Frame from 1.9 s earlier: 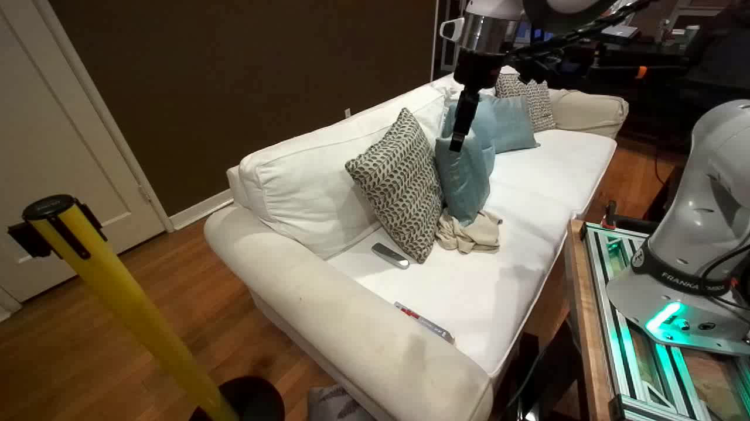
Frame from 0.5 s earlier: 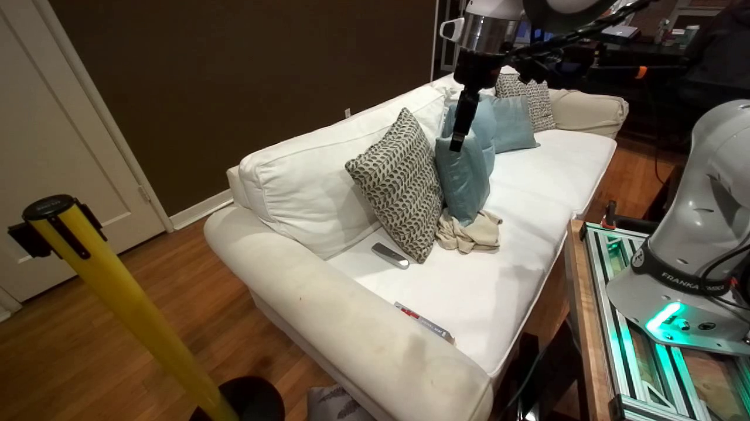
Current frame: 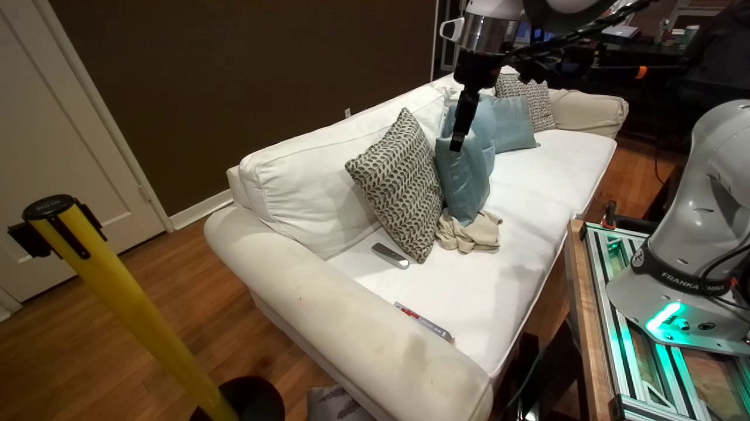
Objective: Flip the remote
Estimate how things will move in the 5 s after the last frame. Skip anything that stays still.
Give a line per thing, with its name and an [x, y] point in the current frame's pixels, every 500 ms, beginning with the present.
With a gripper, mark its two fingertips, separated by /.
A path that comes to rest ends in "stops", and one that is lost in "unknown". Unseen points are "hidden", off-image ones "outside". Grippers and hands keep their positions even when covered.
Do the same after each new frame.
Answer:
gripper: [458, 133]/[455, 150] [447, 145]/[442, 163] [430, 158]/[420, 175] [425, 183]/[412, 200] [430, 211]/[417, 228] [427, 223]/[413, 239] [425, 223]/[412, 239] [415, 230]/[399, 245] [409, 241]/[391, 256] [407, 251]/[390, 265] [408, 258]/[391, 272]

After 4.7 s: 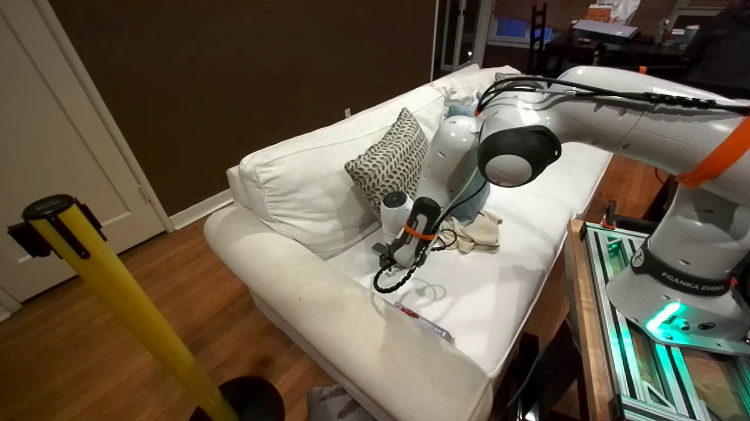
silver remote control: [390, 255] [391, 254] [392, 254] [407, 250] [423, 245] [440, 240] [449, 245] [458, 251] [468, 257] [471, 263] [469, 272]
gripper: [407, 255]/[390, 269] [405, 262]/[393, 272] [401, 264]/[392, 271] [400, 260]/[392, 268] [430, 247]/[424, 257] [461, 230]/[457, 239] [478, 234]/[473, 242] [476, 237]/[471, 245] [483, 242]/[478, 250] [486, 249]/[480, 258] [479, 256]/[475, 264]

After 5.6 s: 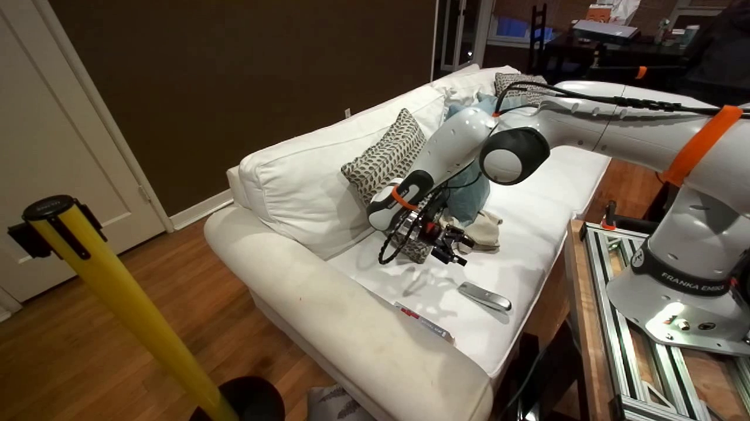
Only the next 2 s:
gripper: [473, 245]/[467, 261] [467, 246]/[461, 262] [451, 248]/[446, 263] [420, 245]/[416, 260] [398, 224]/[394, 239]

